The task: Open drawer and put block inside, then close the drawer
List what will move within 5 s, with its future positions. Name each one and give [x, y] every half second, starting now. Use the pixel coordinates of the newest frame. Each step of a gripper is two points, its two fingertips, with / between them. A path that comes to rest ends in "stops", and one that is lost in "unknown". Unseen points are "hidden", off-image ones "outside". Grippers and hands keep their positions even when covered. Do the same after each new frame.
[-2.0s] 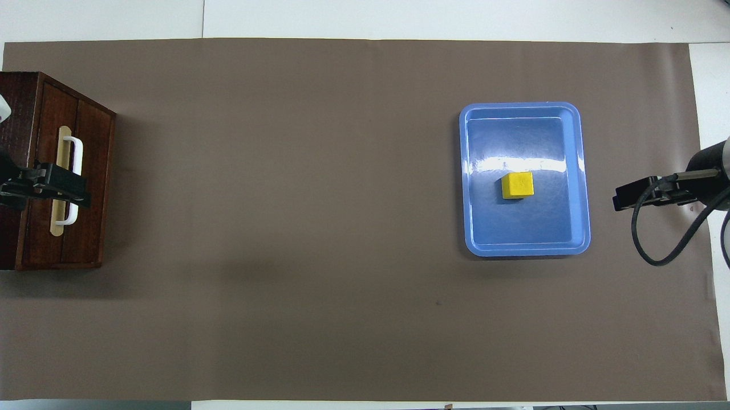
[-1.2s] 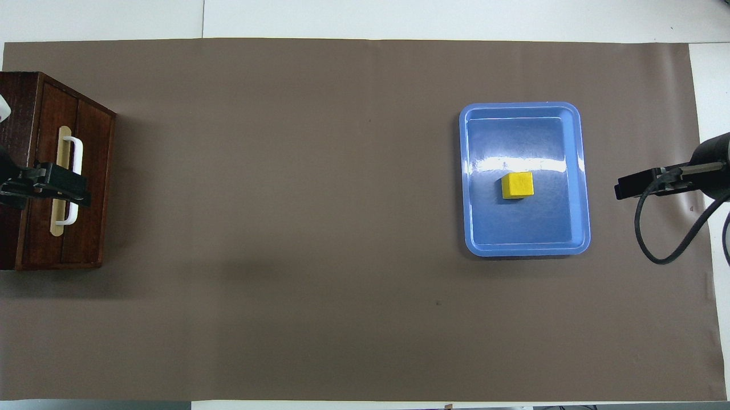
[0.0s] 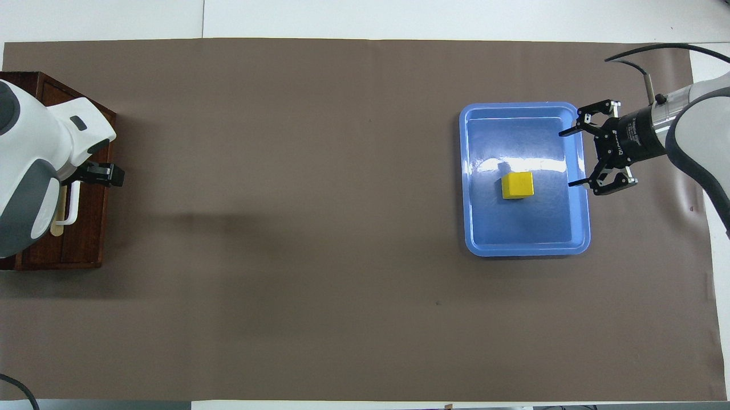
yellow block: [518, 186] [518, 186] [518, 186] [518, 186] [518, 186] [518, 186] [518, 186] [517, 189] [507, 164] [486, 163] [456, 155]
wooden drawer with white handle: [16, 177] [16, 177] [16, 177] [20, 176] [37, 176] [57, 175] [70, 175] [75, 175] [85, 175] stops
robot's left gripper: [105, 178]/[45, 170] [109, 171]/[53, 162] [118, 173]/[65, 164] [127, 165]/[75, 160] [152, 160]/[102, 157] [174, 163]/[124, 158] [187, 165]/[138, 161] [196, 164]/[147, 161] [205, 164]/[156, 162] [202, 160]/[152, 161] [184, 148]/[132, 165]
robot's right gripper: [571, 181]/[562, 135] [557, 205]/[552, 164] [543, 210]/[538, 171] [536, 212]/[533, 173] [529, 209]/[527, 170] [522, 210]/[520, 171] [519, 210]/[517, 174] [518, 199]/[517, 176] [516, 169]/[512, 144] [499, 169]/[480, 145] [476, 167]/[460, 140]

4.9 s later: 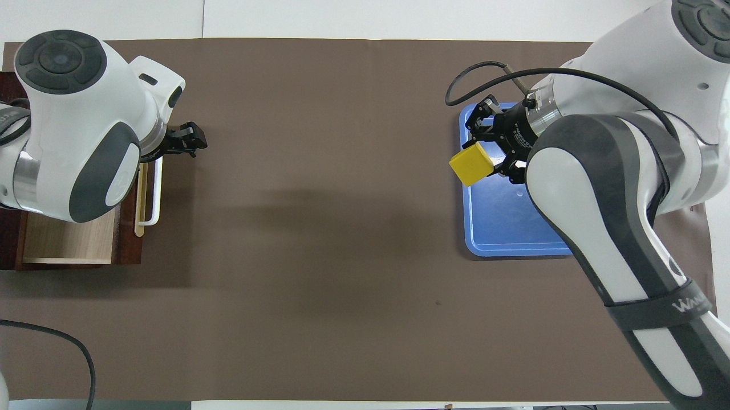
yellow block: [471, 165] [419, 132] [360, 106] [316, 104] [310, 126] [313, 140] [314, 142] stops
robot's left gripper: [190, 149]/[138, 162] [170, 142]/[122, 167] [174, 120]/[147, 166] [213, 78]/[209, 132] [254, 75]/[250, 127] [278, 100]/[276, 151] [284, 115]/[287, 166] [296, 118]/[301, 168] [303, 126]/[308, 175] [302, 132]/[306, 162] [302, 132]/[306, 161]
robot's right gripper: [487, 170]/[468, 145] [438, 150]/[432, 118] [358, 119]/[361, 90] [314, 123]/[319, 95] [319, 145]/[317, 116] [323, 158]/[318, 130] [323, 159]/[318, 132] stops

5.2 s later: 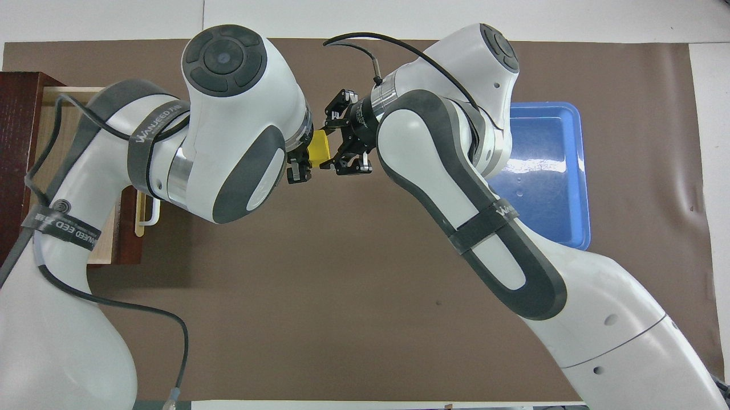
yellow block: [314, 147] [260, 135] [186, 129] [63, 142] [82, 159] [97, 172] [97, 172] hidden [92, 172] hidden hidden
wooden drawer with white handle: [89, 175] [89, 175] [89, 175] [89, 175] [89, 175] [89, 175] [89, 175] [89, 175] [72, 175] [35, 175] [18, 177]
robot's left gripper: [302, 132]/[306, 161] [279, 127]/[284, 156] [126, 110]/[129, 143] [44, 123]/[44, 154] [71, 145]/[72, 173] [80, 150]/[81, 185] [86, 119]/[88, 171] [163, 149]/[158, 195] [128, 147]/[126, 193] [79, 149]/[76, 195] [54, 153]/[49, 200]
robot's right gripper: [324, 165]/[318, 136] [356, 152]/[349, 104] [487, 155]/[457, 110] [658, 164]/[597, 146] [668, 187]/[609, 177] [666, 184]/[607, 180] stops

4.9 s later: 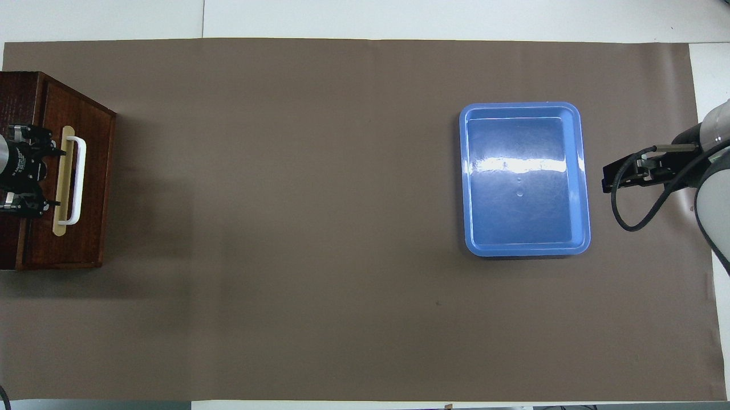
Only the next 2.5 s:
robot's left gripper: [57, 152]/[52, 199] [55, 152]/[46, 199] [79, 151]/[42, 194] [96, 180]/[39, 201] [93, 189]/[34, 199] [85, 191]/[24, 198]

